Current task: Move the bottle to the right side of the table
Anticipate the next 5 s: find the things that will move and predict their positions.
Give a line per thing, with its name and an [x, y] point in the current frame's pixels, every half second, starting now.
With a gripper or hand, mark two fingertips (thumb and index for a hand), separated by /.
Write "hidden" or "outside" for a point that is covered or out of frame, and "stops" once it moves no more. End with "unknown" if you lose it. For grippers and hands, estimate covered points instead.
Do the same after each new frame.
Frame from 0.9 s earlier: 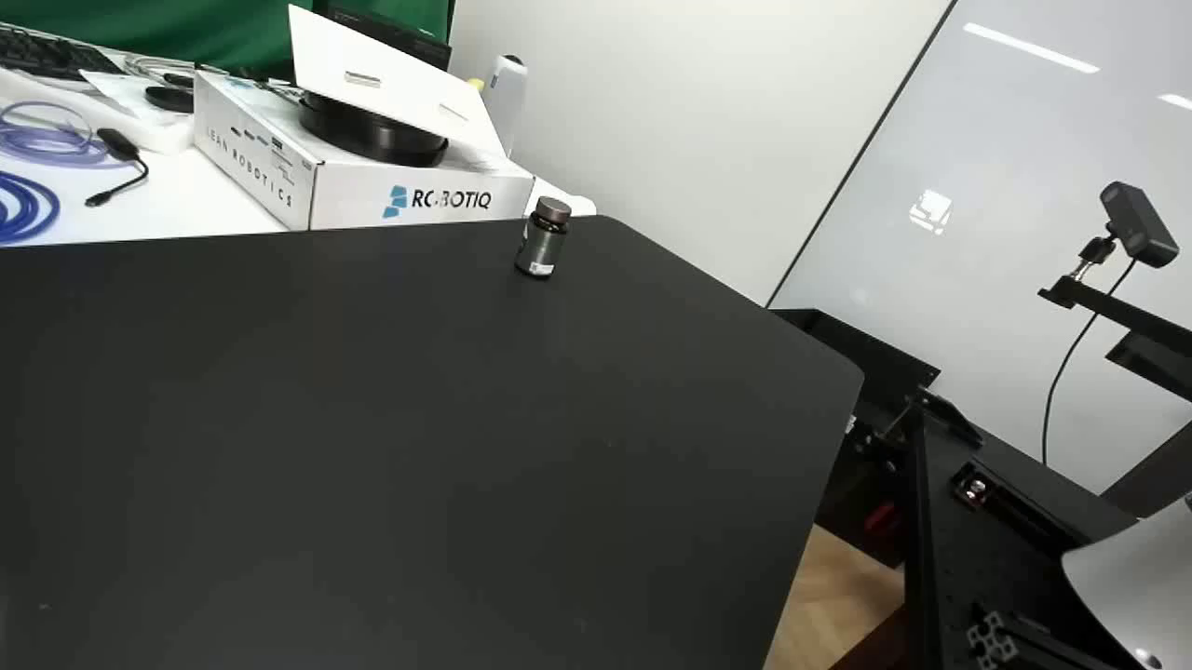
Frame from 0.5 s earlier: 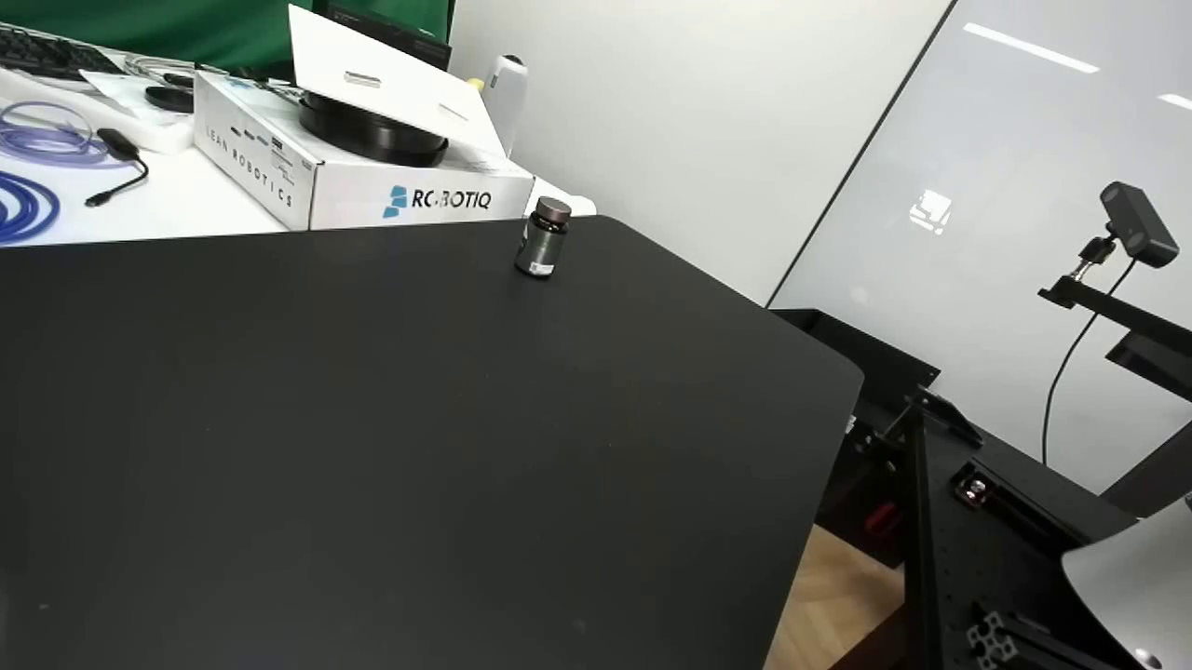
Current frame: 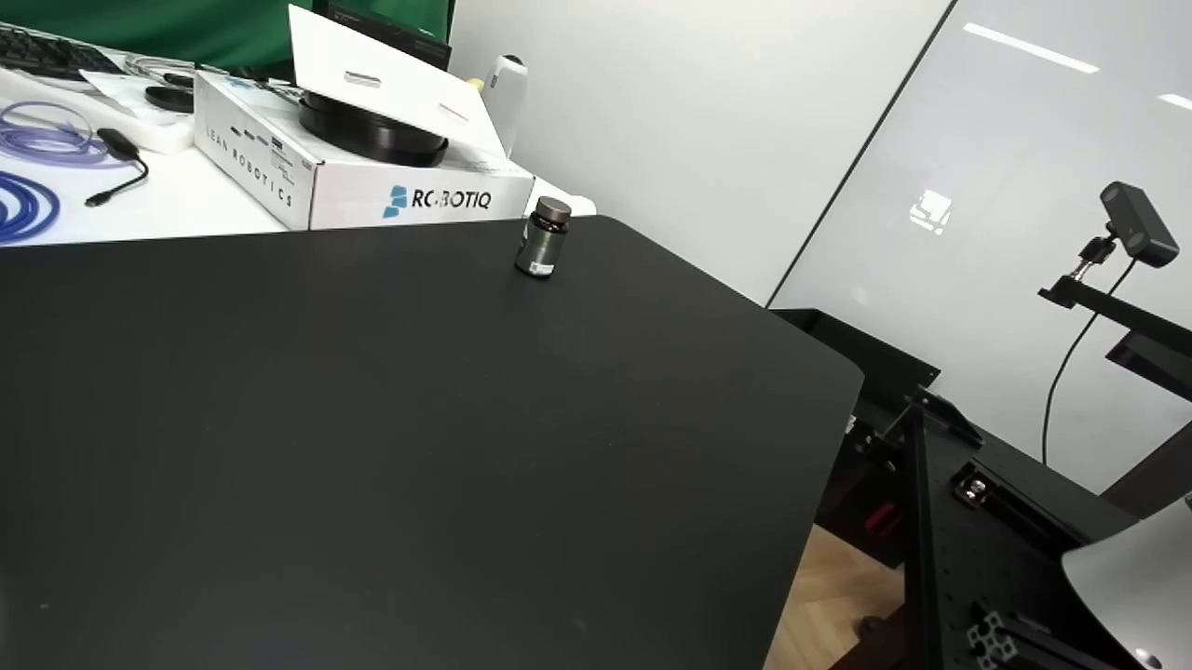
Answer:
human hand: outside outside outside outside [1173, 385]/[1159, 380] [1133, 378]/[1129, 394] [1128, 384]/[1125, 413] [1115, 391]/[1114, 424] [1096, 398]/[1095, 430] [1091, 403]/[1090, 434] [1091, 407]/[1090, 437]
gripper: outside outside [753, 25]/[721, 7] [751, 20]/[719, 2] [714, 55]/[680, 45] [656, 114]/[620, 110] [628, 142]/[590, 137] [598, 164]/[559, 161] [584, 188]/[544, 187] [577, 202]/[537, 203] [573, 208]/[534, 209]

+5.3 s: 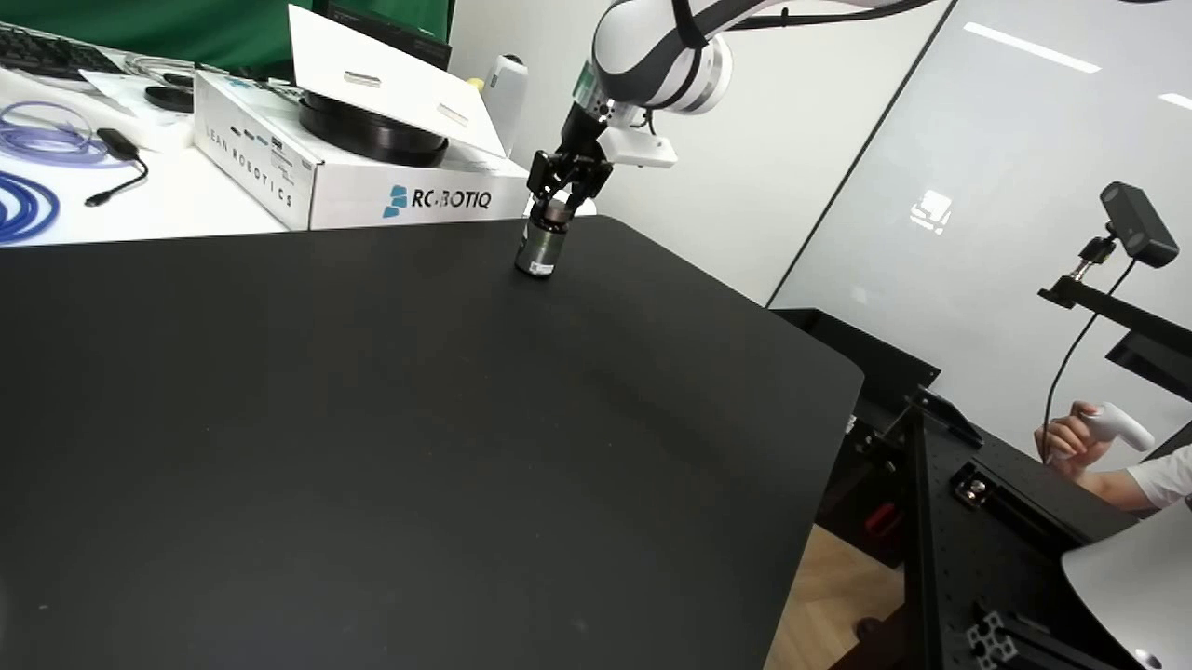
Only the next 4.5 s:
small dark bottle: [542, 238] [573, 213] [624, 177] [725, 161] [786, 206] [792, 236] [779, 258] [763, 279] [737, 295] [723, 300]
human hand: [1091, 409]/[1090, 439] outside outside [1185, 437]/[1190, 452] [1186, 411]/[1190, 426] [1185, 418]/[1187, 435] [1183, 437]/[1183, 458] [1178, 453]/[1176, 478] [1167, 457]/[1162, 483] [1159, 462]/[1155, 488]
gripper: [566, 215]/[537, 216] [566, 204]/[540, 205] [640, 149]/[617, 150] [744, 128]/[723, 128] [812, 191]/[799, 189] [813, 193]/[799, 191] [801, 214]/[786, 214] [780, 260]/[765, 262] [755, 271]/[739, 272] [742, 273]/[725, 275]

